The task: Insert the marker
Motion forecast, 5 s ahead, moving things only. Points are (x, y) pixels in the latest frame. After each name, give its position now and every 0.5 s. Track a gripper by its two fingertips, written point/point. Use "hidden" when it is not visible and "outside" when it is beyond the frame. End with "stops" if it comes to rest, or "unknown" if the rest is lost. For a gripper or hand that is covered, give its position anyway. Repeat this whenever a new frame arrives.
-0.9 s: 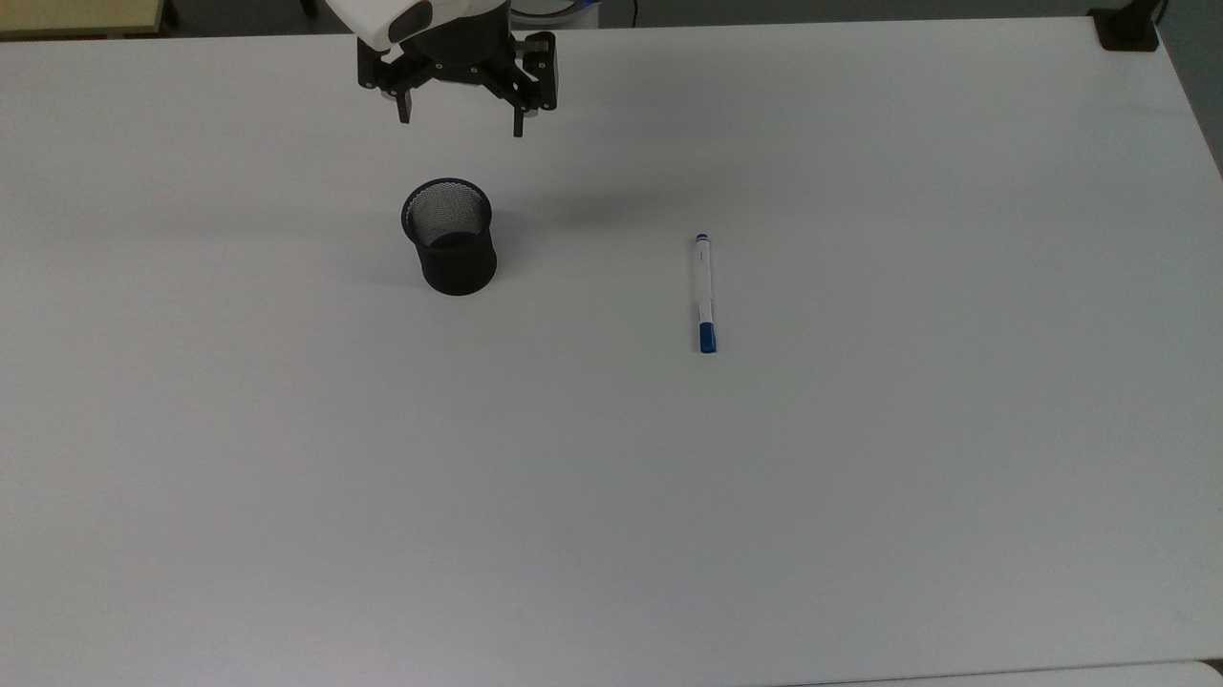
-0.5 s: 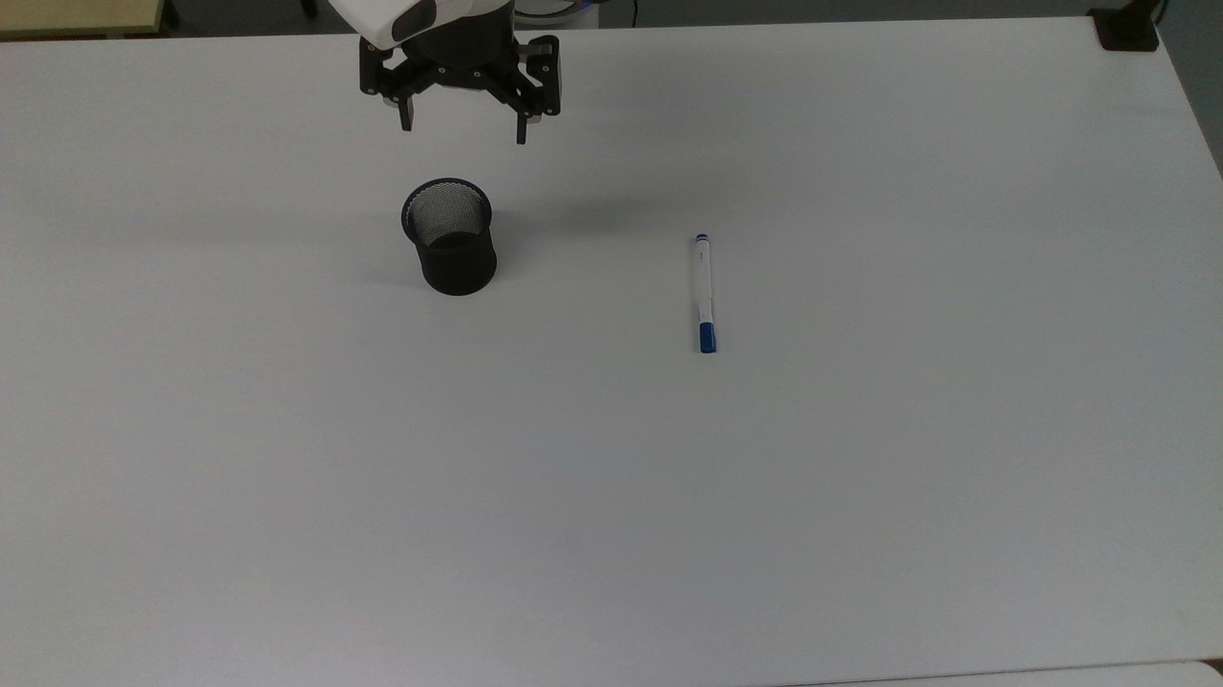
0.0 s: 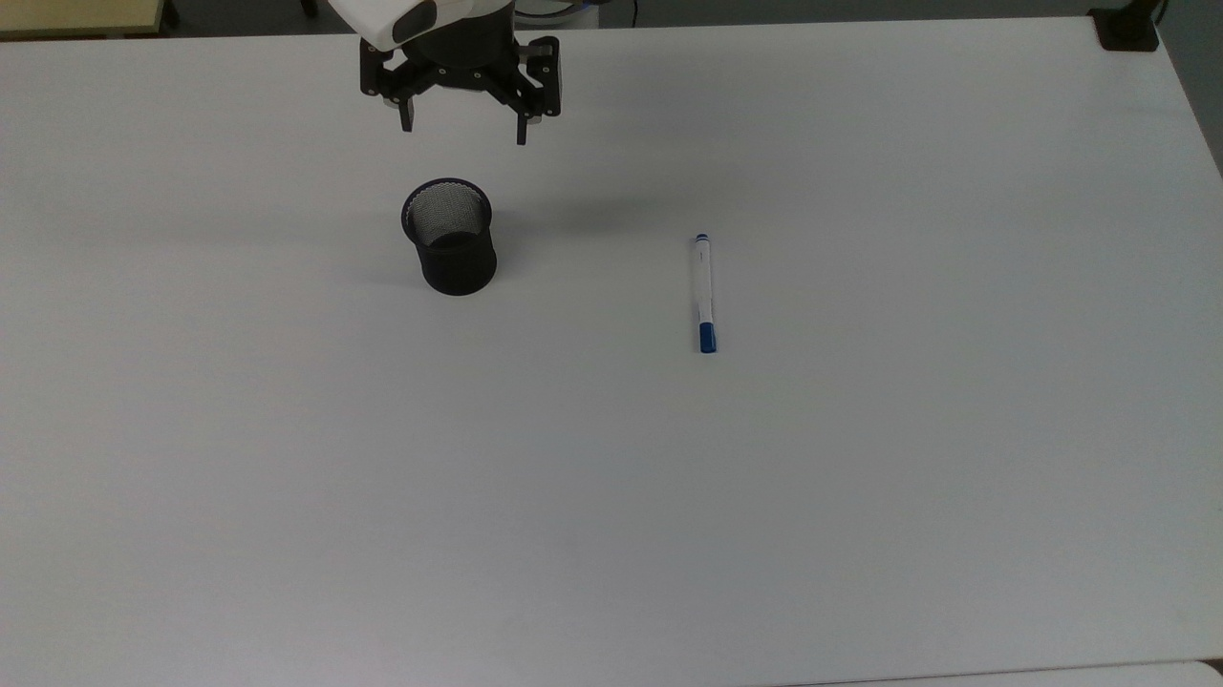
white marker with blue cap: (705, 294) (705, 294) (705, 294) (705, 294) (705, 294) (705, 294) (701, 295) (683, 299) (590, 285) (433, 226) (404, 220)
gripper: (413, 125)/(520, 139) (421, 130)/(527, 143) (512, 193)/(613, 194) (583, 256)/(679, 253) (676, 302)/(755, 304) (698, 332)/(741, 334) (707, 345)/(727, 346) (696, 352)/(712, 354) (604, 341)/(622, 344) (416, 260)/(435, 264) (371, 244)/(389, 248)

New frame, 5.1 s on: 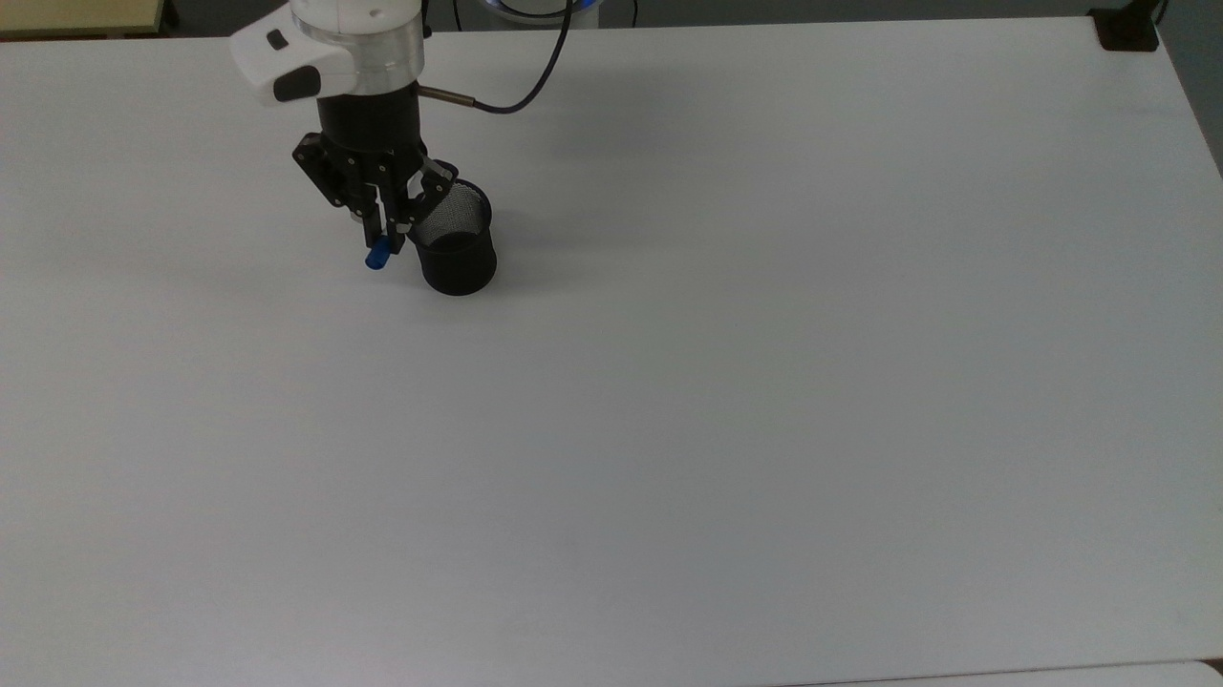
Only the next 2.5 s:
white marker with blue cap: (399, 219) (419, 229) (431, 234) (449, 236) stops
gripper: (375, 248)/(392, 252) (397, 256)/(414, 260) (406, 269)/(424, 273) (409, 260)/(480, 274) (453, 199)/(555, 213) (458, 91)/(568, 104)

